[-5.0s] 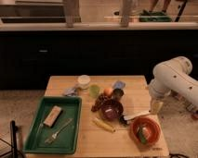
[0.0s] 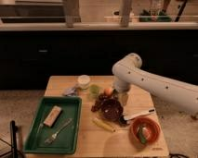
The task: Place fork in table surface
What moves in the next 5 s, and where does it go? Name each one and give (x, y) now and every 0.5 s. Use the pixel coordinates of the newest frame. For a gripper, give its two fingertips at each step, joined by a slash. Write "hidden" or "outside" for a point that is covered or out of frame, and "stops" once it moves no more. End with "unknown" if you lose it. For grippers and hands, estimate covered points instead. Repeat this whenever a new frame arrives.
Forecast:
robot's right gripper: (123, 106)/(115, 87) (120, 105)/(111, 87) (108, 110)/(97, 91) (101, 113)/(89, 94) (94, 117)/(80, 97) (87, 122)/(73, 102) (79, 126)/(64, 106) (77, 120)/(67, 107) (70, 116)/(68, 113) (73, 119)/(67, 113) (63, 127)/(47, 112)

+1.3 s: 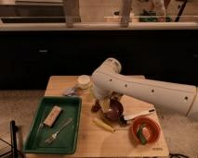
robot's right gripper: (104, 111)/(92, 92) (95, 115)/(82, 96) (90, 120)/(76, 101) (83, 124)/(68, 104) (77, 124)/(64, 107) (70, 117)/(65, 111) (73, 116)/(71, 114) (66, 125)/(54, 113) (60, 130)/(44, 113) (59, 133)/(43, 116) (57, 134)/(46, 121)

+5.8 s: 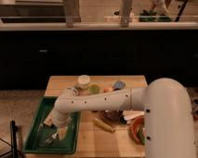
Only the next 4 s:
silver metal fork: (58, 132) (58, 132) (58, 132) (58, 132) (58, 132) (59, 133) (60, 134) (61, 130) (62, 128)
robot's right gripper: (60, 140)/(47, 124) (61, 142)/(49, 126) (62, 144)/(50, 128) (63, 145)/(51, 130) (64, 145)/(52, 130) (61, 142)/(54, 134) (58, 138)/(57, 137) (59, 134)/(58, 133) (58, 131)/(57, 130)

